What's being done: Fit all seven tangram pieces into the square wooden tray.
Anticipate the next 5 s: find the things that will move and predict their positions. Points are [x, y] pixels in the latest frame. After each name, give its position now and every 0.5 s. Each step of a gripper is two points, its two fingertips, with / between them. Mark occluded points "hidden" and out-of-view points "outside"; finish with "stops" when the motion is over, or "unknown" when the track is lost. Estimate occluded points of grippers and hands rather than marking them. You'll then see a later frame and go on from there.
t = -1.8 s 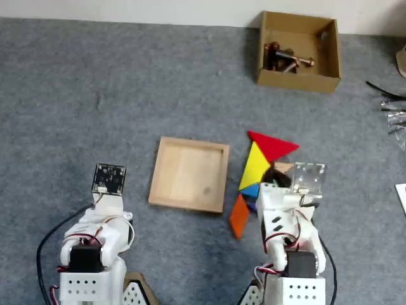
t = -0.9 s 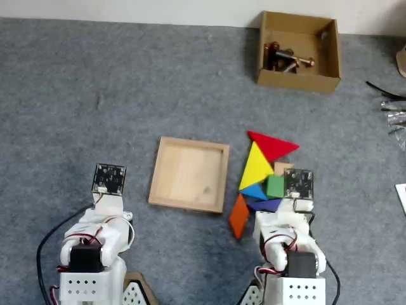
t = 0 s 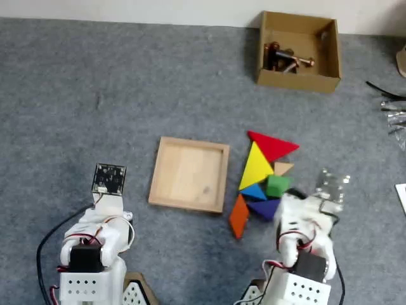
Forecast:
right gripper: [291, 190]/[317, 203] [311, 195]/[327, 205] [298, 182]/[319, 186] [285, 169]/[311, 168] [271, 164]/[298, 161] [255, 162]/[284, 158] [240, 159]/[270, 155] [244, 162]/[274, 159] [249, 166]/[278, 163] [248, 172]/[278, 168] [242, 170]/[273, 165]

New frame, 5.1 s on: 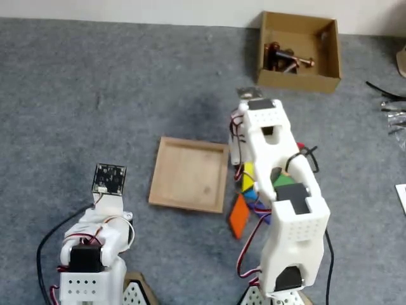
large yellow triangle: [254, 168] [250, 168] [247, 168] [248, 169] [251, 170] [255, 171] [255, 171] [255, 172] [255, 171] [252, 167] [249, 161]
right gripper: [240, 170]/[271, 164] [235, 170]/[265, 163] [230, 170]/[259, 163] [232, 171]/[261, 164] [236, 174]/[267, 167] [240, 177]/[274, 170] [240, 179]/[274, 172] [240, 179]/[274, 172] [239, 175]/[273, 169] [237, 169]/[269, 164] [234, 164]/[264, 157]

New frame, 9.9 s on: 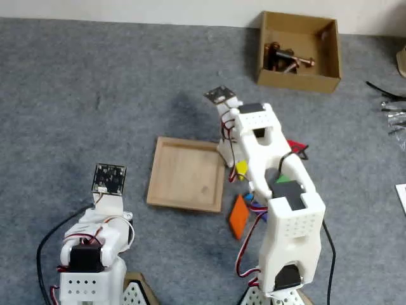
right gripper: [233, 166]/[263, 152] [234, 165]/[264, 152] [235, 167]/[265, 153] [235, 168]/[266, 155] [234, 163]/[265, 150] [232, 157]/[263, 145] [231, 162]/[262, 149] [232, 168]/[261, 153] stops

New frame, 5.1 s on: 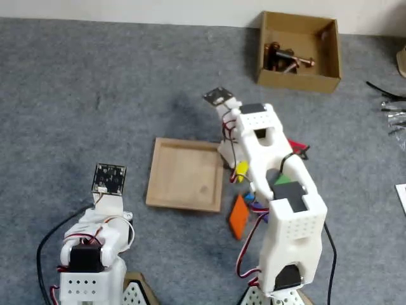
large yellow triangle: [246, 158] [248, 159] [251, 161] [254, 164] [255, 165] [257, 166] [258, 167] [258, 167] [258, 167] [254, 166] [249, 165]
right gripper: [232, 169]/[263, 154] [235, 167]/[267, 154] [236, 165]/[268, 153] [235, 162]/[267, 152] [238, 163]/[272, 154] [243, 170]/[277, 160] [246, 175]/[278, 163] [246, 177]/[278, 164] [247, 176]/[278, 163] [242, 176]/[271, 162] [236, 172]/[265, 158]

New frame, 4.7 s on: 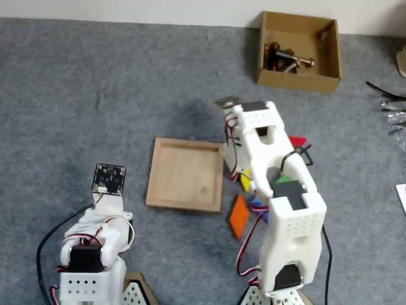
large yellow triangle: [251, 166] [248, 165] [246, 163] [246, 163] [246, 163] [246, 162] [246, 160] [246, 157] [221, 163] [187, 166] [176, 174]
right gripper: [238, 175]/[267, 161] [234, 169]/[264, 156] [231, 163]/[261, 151] [232, 169]/[261, 156] [232, 171]/[261, 158] [232, 169]/[261, 157] [231, 165]/[261, 154] [231, 161]/[261, 152] [206, 167]/[236, 156] [173, 169]/[203, 159] [163, 170]/[194, 166]

